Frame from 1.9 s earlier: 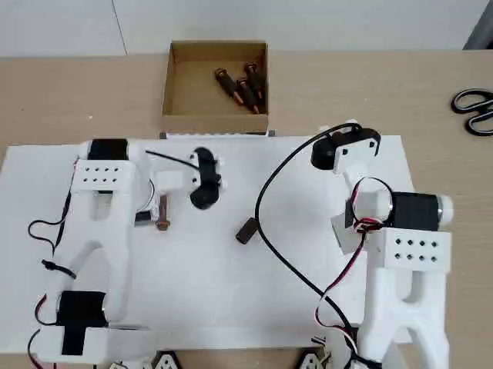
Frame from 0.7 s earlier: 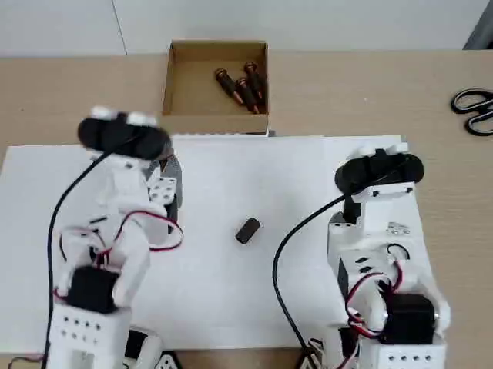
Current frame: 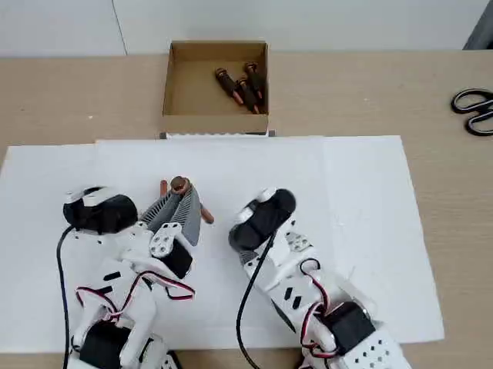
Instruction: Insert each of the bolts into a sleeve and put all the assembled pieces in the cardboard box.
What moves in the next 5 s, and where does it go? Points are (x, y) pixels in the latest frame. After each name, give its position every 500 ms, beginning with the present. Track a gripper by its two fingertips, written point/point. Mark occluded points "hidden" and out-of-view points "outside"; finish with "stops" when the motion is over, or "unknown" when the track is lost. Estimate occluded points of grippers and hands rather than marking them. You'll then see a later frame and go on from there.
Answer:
copper-coloured bolt: (194, 202) (204, 206) (212, 212) (222, 222) (233, 237) (242, 243) (249, 239) (263, 230) (296, 212) hidden hidden
dark cylindrical sleeve: hidden hidden hidden (236, 234) hidden hidden hidden (262, 227) (292, 195) (281, 138) hidden
left gripper: (178, 189)/(190, 186) (187, 193)/(198, 189) (195, 199)/(207, 194) (205, 209)/(217, 204) (217, 226)/(229, 223) (220, 230)/(241, 235) (199, 215)/(214, 219) (174, 201)/(181, 202) (163, 204)/(171, 205) (166, 213)/(174, 215) (166, 211)/(173, 212)
right gripper: (242, 238)/(257, 228) (234, 247)/(248, 235) (233, 246)/(246, 233) (233, 244)/(246, 231) (231, 245)/(244, 232) (234, 246)/(248, 233) (241, 243)/(255, 230) (255, 234)/(269, 223) (284, 201)/(300, 193) (269, 131)/(285, 124) (241, 72)/(255, 68)

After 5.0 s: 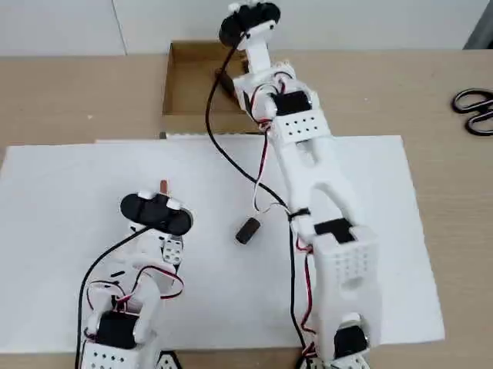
left gripper: (166, 211)/(173, 212) (166, 211)/(173, 212) (166, 211)/(173, 212) (160, 208)/(168, 209) (144, 202)/(152, 203) (125, 196)/(132, 196) stops
right gripper: (241, 72)/(255, 68) (223, 89)/(236, 82) (216, 103)/(229, 96) (219, 102)/(239, 95) (226, 127)/(249, 120) (235, 159)/(258, 150) (230, 184)/(256, 176) (224, 208)/(253, 202) (224, 226)/(262, 215) (230, 231)/(261, 215) (240, 225)/(257, 231)

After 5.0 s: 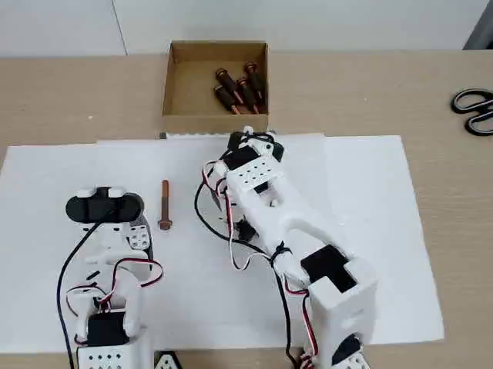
copper-coloured bolt: (166, 205) (165, 205) (164, 205) (164, 205) (164, 205) (164, 205) (164, 205) (164, 205) (164, 206) (163, 208) (160, 194)
dark cylindrical sleeve: (249, 230) (281, 211) (312, 192) hidden hidden hidden hidden hidden hidden hidden hidden
left gripper: (128, 197)/(136, 197) (137, 199)/(144, 199) (145, 201)/(153, 202) (149, 201)/(160, 202) (149, 201)/(165, 200) (149, 201)/(170, 199) (152, 213)/(175, 207) (154, 211)/(179, 208) (155, 214)/(179, 215) (157, 220)/(171, 222) (157, 208)/(167, 204)
right gripper: (240, 225)/(257, 231) (272, 204)/(290, 211) (305, 184)/(323, 190) (328, 195)/(345, 202) (343, 227)/(360, 235) (359, 259)/(375, 269) (362, 270)/(377, 280) stops

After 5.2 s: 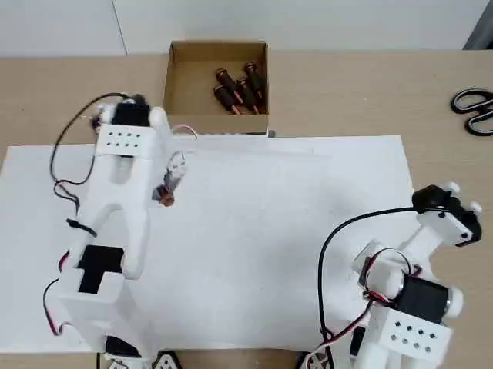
copper-coloured bolt: (157, 184) (128, 190) (132, 198) (137, 206) (137, 206) (137, 206) (137, 206) (137, 206) (135, 205) (136, 207) hidden
left gripper: (156, 198)/(166, 190) (140, 198)/(142, 185) (137, 198)/(142, 174) (135, 197)/(140, 166) (136, 194)/(135, 175) (137, 194)/(131, 183) (138, 207)/(133, 188) (138, 221)/(136, 192) (142, 214)/(141, 199) (145, 212)/(143, 200) (132, 197)/(129, 187)
right gripper: (360, 269)/(376, 279) (360, 269)/(376, 279) (360, 269)/(376, 279) (360, 269)/(376, 279) (360, 269)/(376, 279) (360, 269)/(376, 279) (360, 269)/(376, 279) (360, 269)/(376, 279) (360, 269)/(376, 279) (360, 269)/(376, 279) (361, 255)/(377, 265)

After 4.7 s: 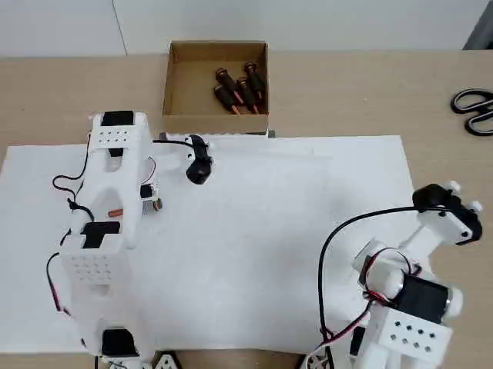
copper-coloured bolt: (136, 208) hidden (142, 164) (151, 173) (160, 183) (183, 198) (176, 196) (182, 197) (184, 198) (190, 200) (188, 199)
left gripper: (146, 211)/(144, 201) (122, 188)/(119, 178) (153, 164)/(143, 157) (148, 168)/(150, 161) (143, 172)/(156, 166) (168, 188)/(181, 182) (160, 187)/(171, 179) (166, 187)/(178, 179) (168, 188)/(180, 180) (175, 190)/(188, 182) (173, 190)/(185, 182)
right gripper: (360, 269)/(376, 279) (362, 246)/(377, 255) (343, 216)/(363, 218) (287, 217)/(305, 213) (232, 218)/(248, 208) (218, 226)/(233, 214) (211, 229)/(225, 217) (210, 230)/(224, 218) (211, 231)/(225, 219) (208, 234)/(221, 222) (207, 235)/(221, 222)

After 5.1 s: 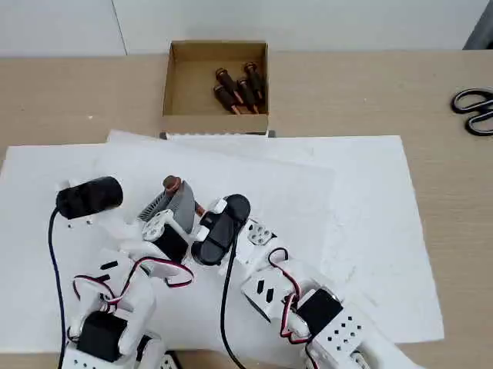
copper-coloured bolt: (187, 199) (203, 218) (213, 224) (216, 224) (220, 223) (219, 223) hidden hidden hidden (213, 83) hidden
left gripper: (172, 190)/(184, 182) (189, 208)/(201, 203) (197, 215)/(209, 211) (197, 213)/(211, 213) (195, 204)/(210, 215) (172, 198)/(178, 199) (155, 197)/(163, 198) stops
right gripper: (207, 234)/(221, 222) (206, 235)/(220, 223) (206, 233)/(220, 221) (208, 232)/(221, 220) (213, 229)/(226, 217) (212, 229)/(226, 217) (241, 204)/(257, 193) (253, 131)/(269, 123) (234, 112)/(247, 103) (214, 93)/(226, 83) (202, 83)/(215, 64)

